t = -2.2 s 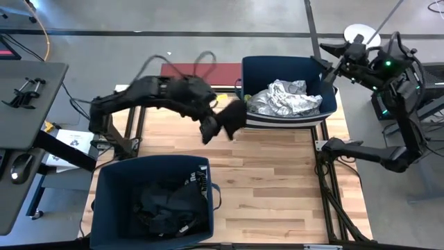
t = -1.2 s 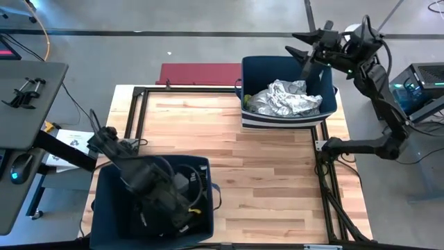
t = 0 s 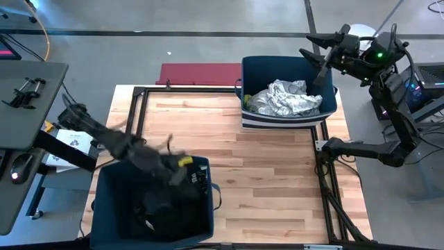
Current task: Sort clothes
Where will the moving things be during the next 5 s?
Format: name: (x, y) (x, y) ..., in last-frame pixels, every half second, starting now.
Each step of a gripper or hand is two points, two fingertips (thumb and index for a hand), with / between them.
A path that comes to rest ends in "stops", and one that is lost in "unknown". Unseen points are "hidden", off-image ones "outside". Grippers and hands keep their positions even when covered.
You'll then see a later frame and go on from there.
black sock: (178, 217) (178, 217) (179, 222) (180, 227) stops
blue fabric basket: (153, 202) (153, 203) (154, 208) stops
robot's left gripper: (196, 199)/(198, 198) (168, 138)/(168, 138) (171, 179)/(171, 179) (195, 146)/(195, 146) (249, 117)/(249, 117) (257, 113)/(257, 113) (211, 114)/(211, 114) (193, 127)/(193, 127) (183, 140)/(183, 140) (175, 143)/(175, 143) (176, 136)/(176, 136)
robot's right gripper: (301, 49)/(307, 38) (308, 46)/(313, 37) (322, 49)/(325, 40) (320, 50)/(324, 41) (319, 53)/(322, 45) (318, 61)/(321, 54) (316, 63)/(320, 56) (318, 60)/(321, 55) (319, 57)/(322, 55) (316, 63)/(320, 61) (316, 64)/(320, 61)

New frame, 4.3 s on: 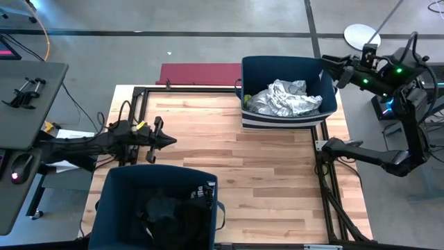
robot's left gripper: (177, 142)/(177, 142) (175, 139)/(175, 139) (176, 142)/(176, 142) (175, 151)/(175, 151) stops
robot's right gripper: (318, 59)/(321, 56) (316, 64)/(319, 61) (316, 65)/(320, 62) (319, 70)/(323, 67) (321, 78)/(323, 74) (283, 106)/(279, 99) (269, 145)/(267, 140) (291, 150)/(291, 150) (278, 149)/(278, 149) (279, 139)/(279, 139) (279, 142)/(279, 142)

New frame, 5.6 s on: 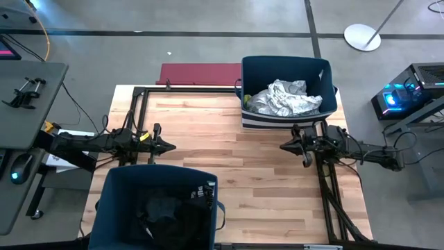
human hand: outside outside outside outside outside outside outside outside outside (1, 177)/(7, 168) (4, 170)/(14, 157)

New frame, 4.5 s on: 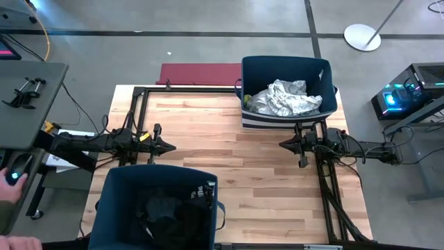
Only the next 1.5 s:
human hand: (1, 177)/(7, 168) (4, 170)/(14, 157) stops

